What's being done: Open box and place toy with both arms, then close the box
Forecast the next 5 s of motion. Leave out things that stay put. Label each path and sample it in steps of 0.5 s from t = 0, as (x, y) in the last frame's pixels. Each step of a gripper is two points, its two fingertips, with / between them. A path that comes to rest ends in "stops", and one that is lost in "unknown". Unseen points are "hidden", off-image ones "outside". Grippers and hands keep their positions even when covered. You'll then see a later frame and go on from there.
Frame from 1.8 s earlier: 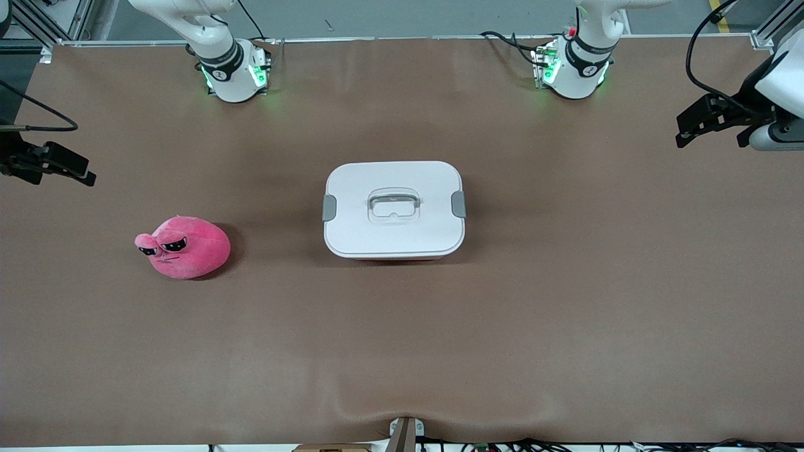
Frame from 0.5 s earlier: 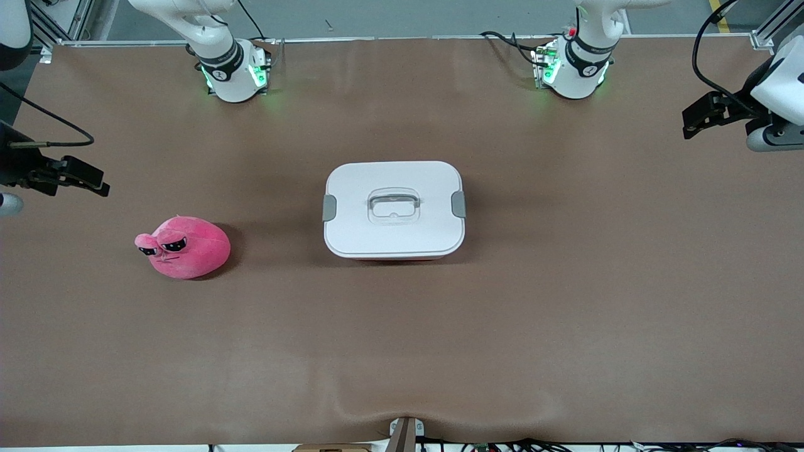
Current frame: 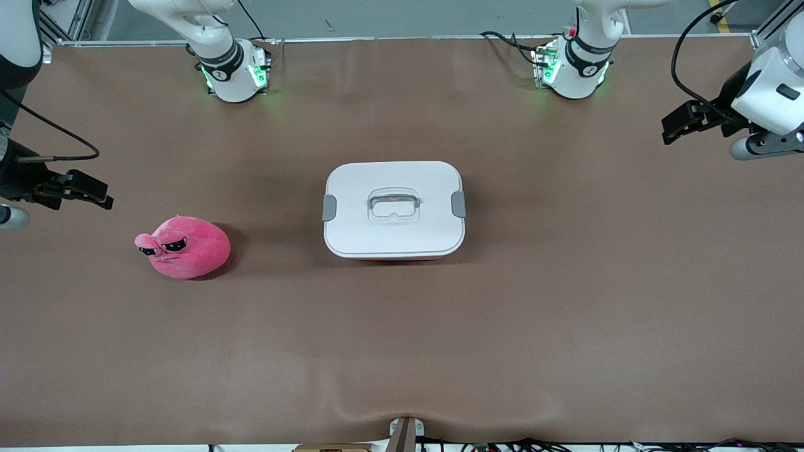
robot's left gripper: (667, 140)/(721, 133) (631, 145)/(681, 133) (587, 156)/(633, 137) (547, 164)/(586, 138) (506, 171)/(535, 137) (475, 182)/(492, 144) (456, 183)/(467, 143) (436, 173)/(441, 134) (409, 184)/(411, 149) (394, 190)/(396, 158) (390, 197)/(391, 165)
robot's right gripper: (61, 205)/(109, 204) (84, 229)/(129, 229) (118, 239)/(159, 237) (132, 237)/(172, 235) (141, 233)/(180, 230) (147, 234)/(180, 232) (160, 234)/(173, 233) (166, 235)/(166, 235) (157, 241)/(158, 241) (147, 236)/(148, 236) (149, 236)/(150, 236)

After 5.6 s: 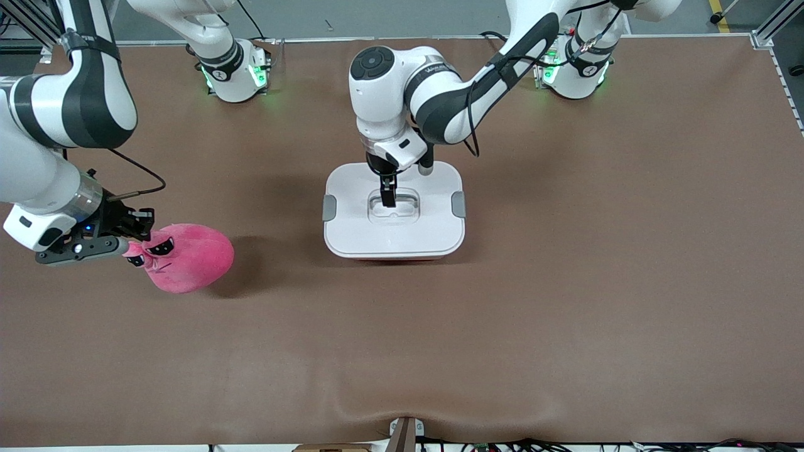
pink plush toy: (186, 257) (192, 260) (181, 265) (189, 253) (196, 241) (202, 236) (207, 238) (232, 232) (283, 226) (335, 221) (343, 213)
white box lid with grey handle: (394, 208) (394, 208) (394, 208) (394, 210) (394, 211) (392, 211) (394, 209) (427, 210) (494, 217) (562, 225) (578, 224)
robot's left gripper: (390, 205)/(391, 177) (393, 215)/(393, 190) (391, 213)/(391, 197) (391, 210)/(391, 200) (390, 206)/(390, 204) (389, 202)/(389, 200) (385, 195)/(385, 192) (420, 202)/(421, 199) (496, 216)/(496, 213) (576, 222)/(576, 219) (595, 221)/(596, 218)
robot's right gripper: (145, 237)/(146, 237) (155, 238)/(155, 238) (150, 239)/(151, 239) (160, 225)/(161, 225) (156, 221)/(156, 221) (164, 211)/(164, 210) (171, 208)/(171, 207) (188, 204)/(189, 203) (259, 184)/(259, 184) (315, 187)/(316, 187) (334, 186)/(334, 185)

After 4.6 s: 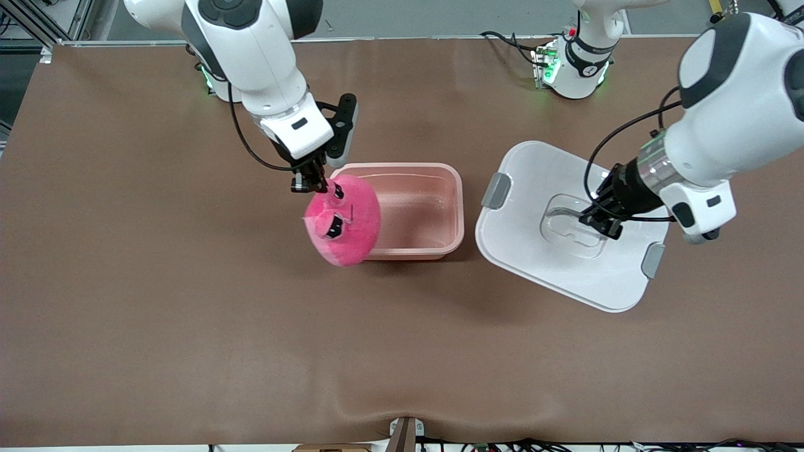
pink plush toy: (343, 220) (343, 212) (349, 209) (351, 201) (362, 204) (369, 210) (369, 210) (369, 210) (369, 210) (369, 210) hidden
white box lid with grey handle: (573, 226) (579, 223) (582, 222) (582, 219) (581, 218) (580, 218) (578, 218) (545, 213) (485, 204) (438, 200) (413, 202)
robot's left gripper: (583, 222)/(584, 219) (595, 221)/(596, 218) (597, 219)/(597, 217) (597, 217)/(597, 214) (596, 217)/(597, 214) (595, 217)/(596, 214) (594, 216)/(595, 214) (556, 211)/(557, 208) (490, 201)/(491, 198) (438, 194)/(438, 191) (410, 192)/(410, 189)
robot's right gripper: (322, 189)/(322, 188) (336, 185)/(336, 184) (334, 178)/(334, 178) (335, 169)/(335, 169) (339, 167)/(339, 165) (342, 179)/(339, 149) (332, 188)/(331, 149) (278, 208)/(289, 167) (188, 221)/(217, 181) (104, 218)/(147, 186) (70, 201)/(121, 184)

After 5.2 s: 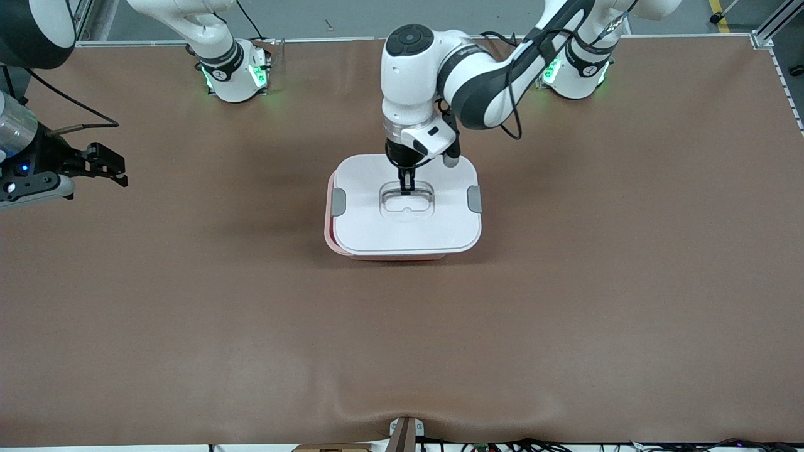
robot's left gripper: (404, 193)/(404, 191) (397, 194)/(397, 192) (395, 200)/(395, 198) (393, 200)/(393, 198) (391, 198)/(391, 196) (391, 199)/(391, 197) (391, 199)/(391, 197) (392, 209)/(394, 189) (391, 214)/(393, 185) (396, 217)/(397, 187) (449, 207)/(459, 172)
robot's right gripper: (73, 194)/(124, 182) (59, 180)/(109, 175) (46, 178)/(96, 175) (50, 178)/(99, 176) (49, 178)/(99, 176) (43, 178)/(93, 176) (41, 178)/(90, 179) (41, 179)/(90, 180) (35, 179)/(83, 180) (31, 179)/(80, 180) (29, 183)/(79, 185)

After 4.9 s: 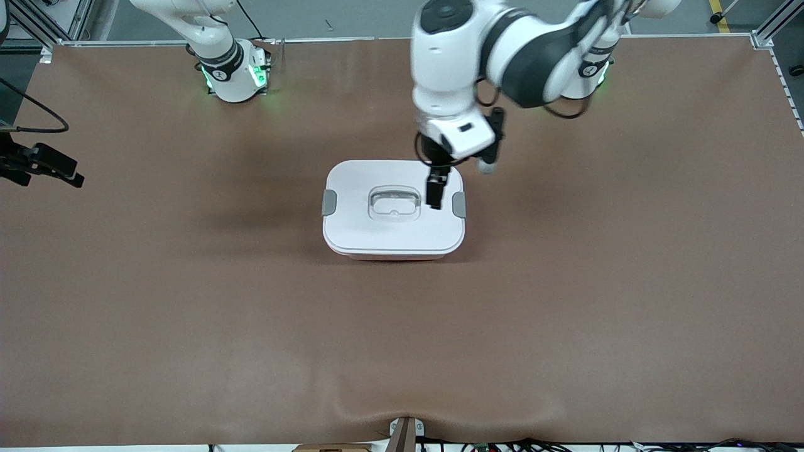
robot's left gripper: (437, 207)/(446, 173) (532, 207)/(551, 170) (609, 207)/(638, 172) (675, 189)/(720, 165) (682, 180)/(731, 162) (700, 154)/(754, 140) (694, 142)/(749, 131) (689, 141)/(744, 135) stops

